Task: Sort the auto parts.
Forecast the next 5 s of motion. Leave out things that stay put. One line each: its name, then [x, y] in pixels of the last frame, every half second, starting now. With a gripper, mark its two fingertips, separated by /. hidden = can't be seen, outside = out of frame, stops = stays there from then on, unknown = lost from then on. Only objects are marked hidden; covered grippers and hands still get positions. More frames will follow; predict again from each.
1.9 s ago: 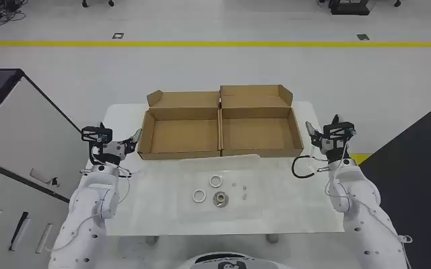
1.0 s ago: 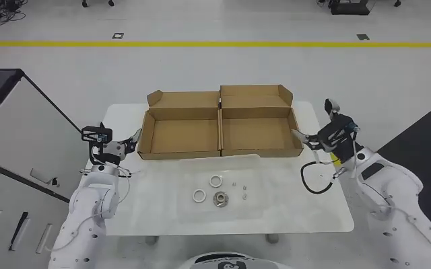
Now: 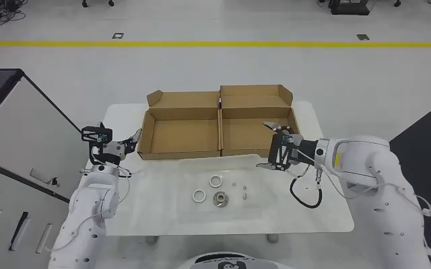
robot's right gripper: [256, 169]/[266, 121] [252, 175]/[258, 128] [246, 193]/[245, 146] [257, 206]/[249, 162] [255, 211]/[245, 169] [250, 209]/[241, 167] [252, 204]/[244, 165] [248, 200]/[244, 180] [247, 203]/[244, 185] [247, 203]/[244, 187] [246, 196]/[246, 195]

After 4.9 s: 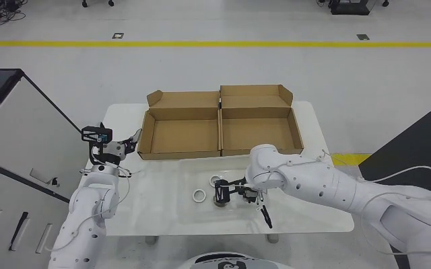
small silver bolt: [244, 196] [244, 195] [242, 191] [236, 182] [234, 169] [225, 155] [231, 142] [241, 116] [249, 108] [258, 108] [340, 108]
robot's right gripper: [247, 200]/[245, 191] [245, 192]/[245, 192] [244, 188]/[244, 188] [240, 178]/[240, 177] [237, 166]/[236, 166] [227, 154]/[227, 153] [228, 146]/[227, 146] [240, 120]/[240, 119] [243, 102]/[242, 102] [250, 112]/[249, 111] [319, 114]/[317, 114]

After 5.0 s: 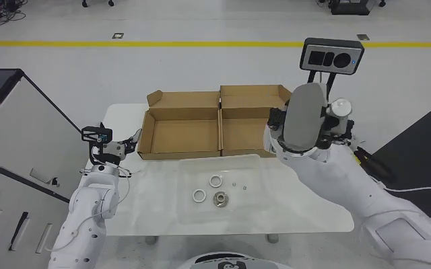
small silver bolt: [340, 108] [294, 124] [274, 143] [280, 135] [286, 127] [269, 127] [268, 127] [297, 124] [290, 123] [254, 115] [240, 114]
robot's right gripper: [319, 114]/[317, 114] [283, 126]/[282, 126] [265, 143]/[264, 142] [340, 135]/[338, 134] [308, 129]/[307, 128] [240, 130]/[239, 130] [267, 129]/[266, 129] [287, 129]/[285, 129] [287, 129]/[285, 129] [248, 118]/[247, 118] [243, 115]/[243, 115]

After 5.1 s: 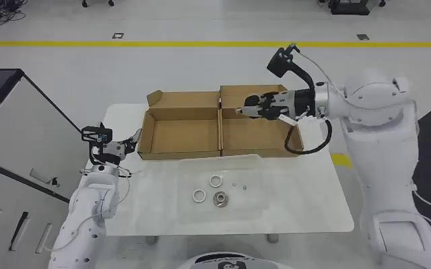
small silver bolt: [239, 110] [245, 100] [252, 108] [258, 118] [261, 123] hidden hidden hidden hidden [275, 137] [275, 137]
robot's right gripper: [242, 111]/[242, 111] [249, 101]/[249, 100] [254, 107]/[254, 107] [261, 118]/[261, 118] [262, 122]/[263, 122] [275, 126]/[275, 126] [278, 133]/[279, 133] [277, 137]/[277, 137] [267, 139]/[287, 127] [258, 130]/[282, 107] [252, 150]/[268, 116]

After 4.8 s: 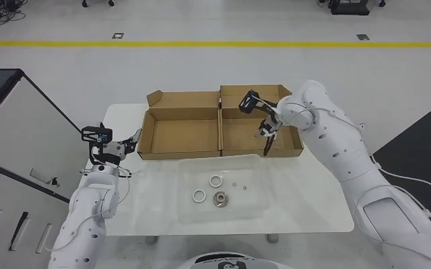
robot's right gripper: [255, 139]/[275, 109] [253, 160]/[263, 122] [254, 169]/[258, 129] [245, 183]/[246, 141] [242, 199]/[237, 158] [239, 199]/[236, 171] [237, 192]/[236, 174] [234, 191]/[233, 176] [234, 189]/[234, 175] [234, 182]/[234, 181] [228, 179]/[228, 179]

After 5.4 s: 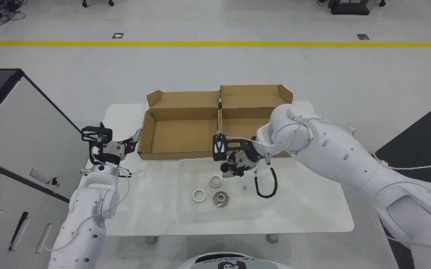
small silver nut: [222, 175] [220, 170] [218, 149] [218, 130] [219, 111] [220, 93] [275, 76] [244, 89] [255, 86] [261, 87] [268, 88]
robot's right gripper: [224, 174]/[224, 174] [224, 175]/[224, 174] [221, 147]/[221, 146] [200, 124]/[200, 124] [213, 95]/[212, 95] [216, 93]/[216, 93] [268, 77]/[267, 77] [239, 90]/[238, 90] [249, 87]/[248, 87] [256, 88]/[255, 88] [234, 104]/[234, 104]

